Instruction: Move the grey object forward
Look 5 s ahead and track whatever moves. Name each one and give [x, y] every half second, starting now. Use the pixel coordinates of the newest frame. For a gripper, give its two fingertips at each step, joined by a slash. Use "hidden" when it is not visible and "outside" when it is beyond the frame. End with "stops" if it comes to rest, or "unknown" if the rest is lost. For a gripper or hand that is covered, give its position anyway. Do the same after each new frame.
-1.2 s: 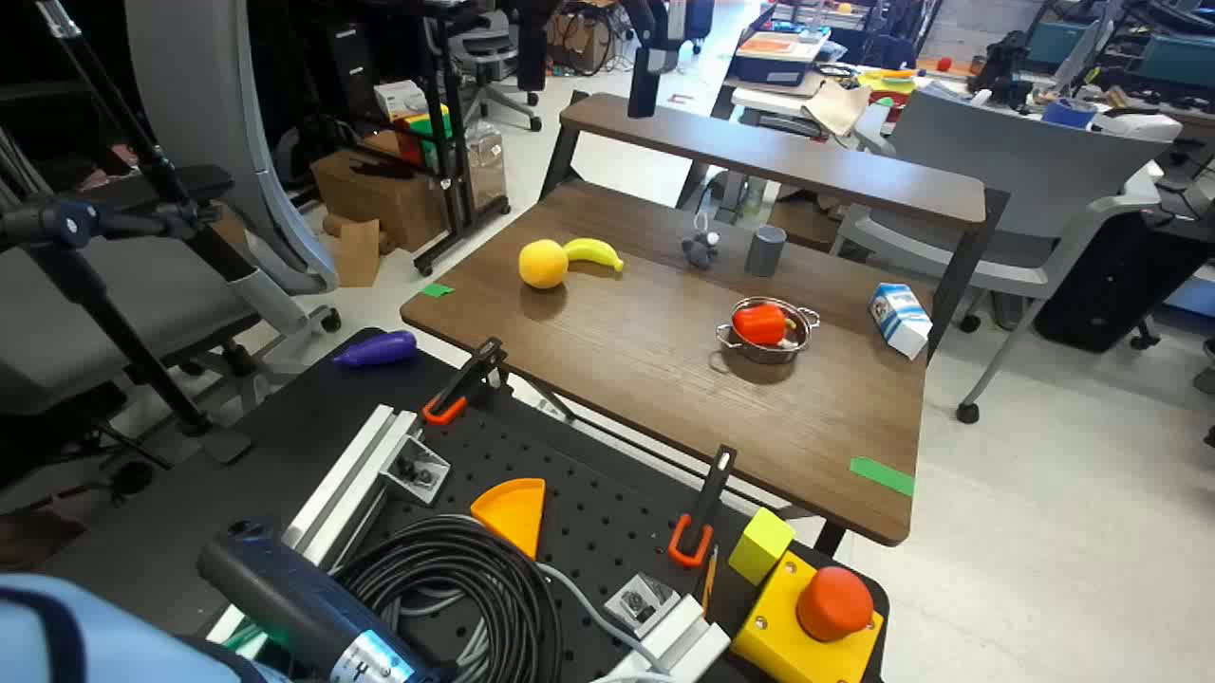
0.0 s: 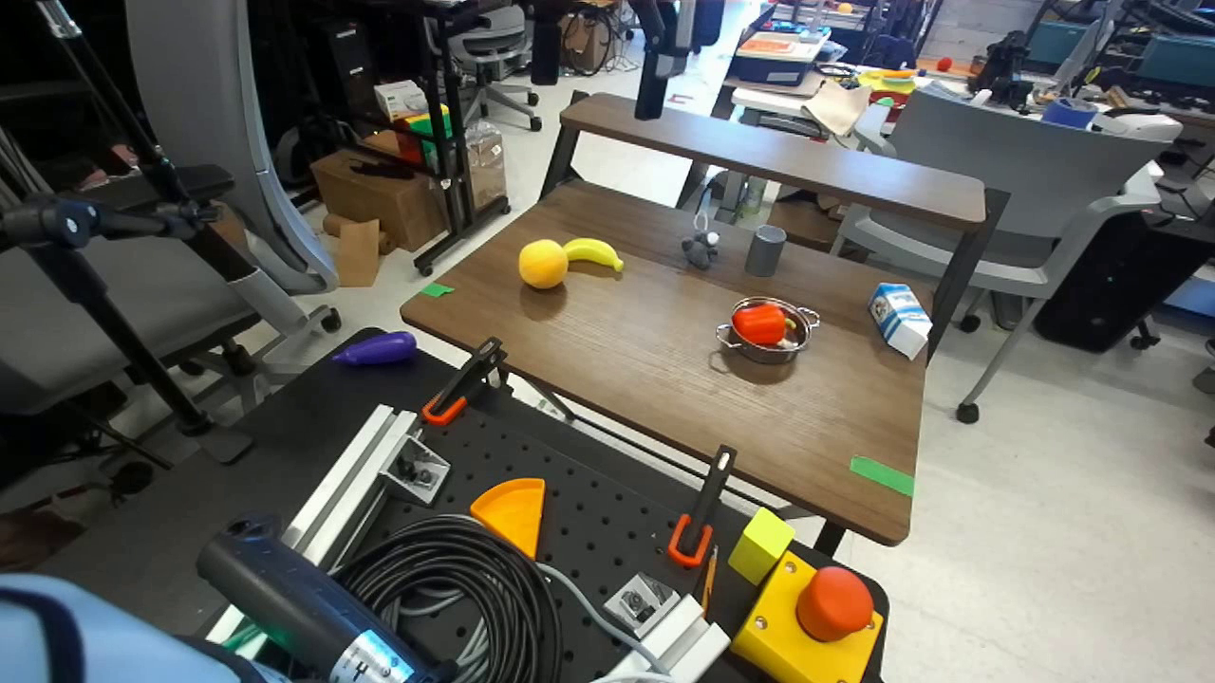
grey cylindrical cup: [765, 250] [765, 250] [765, 250] [765, 250] [765, 250] [765, 250] [765, 250] [767, 252] [764, 251] [731, 258] [676, 278]
gripper: [648, 117]/[552, 87] [707, 127]/[633, 75] [804, 171]/[741, 118] [830, 236]/[774, 189] [813, 263]/[763, 224] [792, 252]/[745, 218] [794, 256]/[746, 227] [788, 258]/[763, 243] [786, 258]/[763, 245] [761, 247]/[737, 233] [680, 295]/[655, 280]

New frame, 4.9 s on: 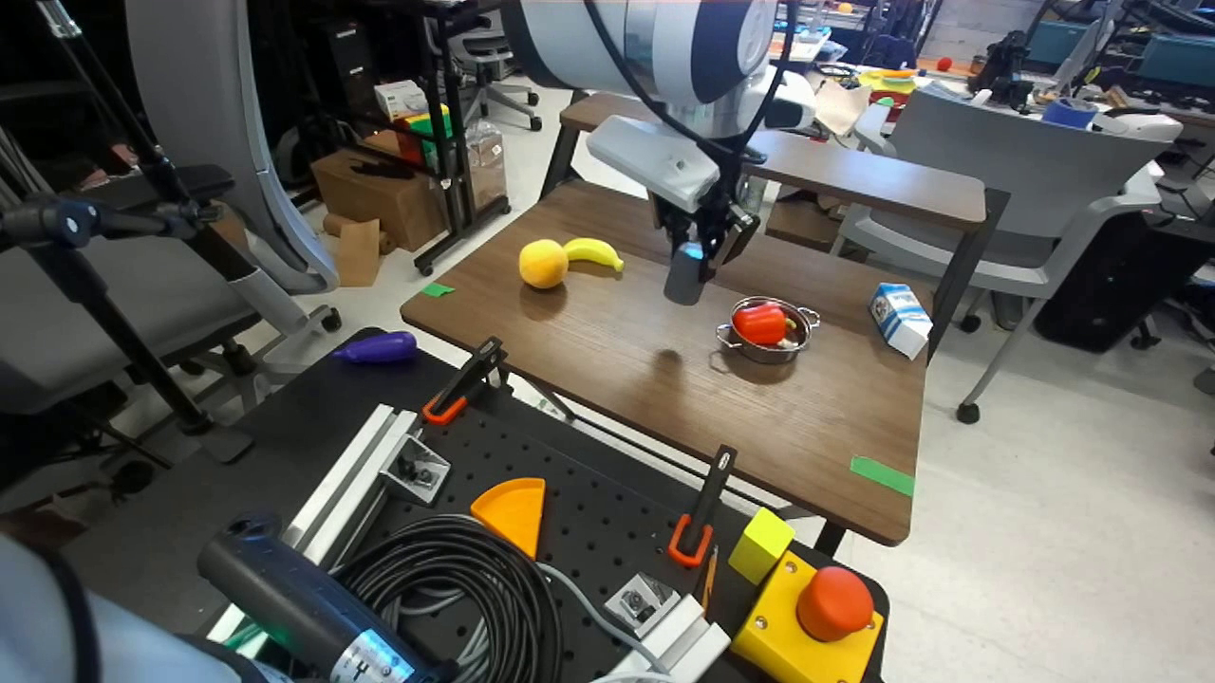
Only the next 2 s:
grey cylindrical cup: [685, 273] [650, 290] [619, 305] stops
gripper: [705, 278]/[680, 263] [634, 309]/[609, 294] [636, 302]/[612, 289] [646, 309]/[605, 287] [656, 291]/[601, 265]

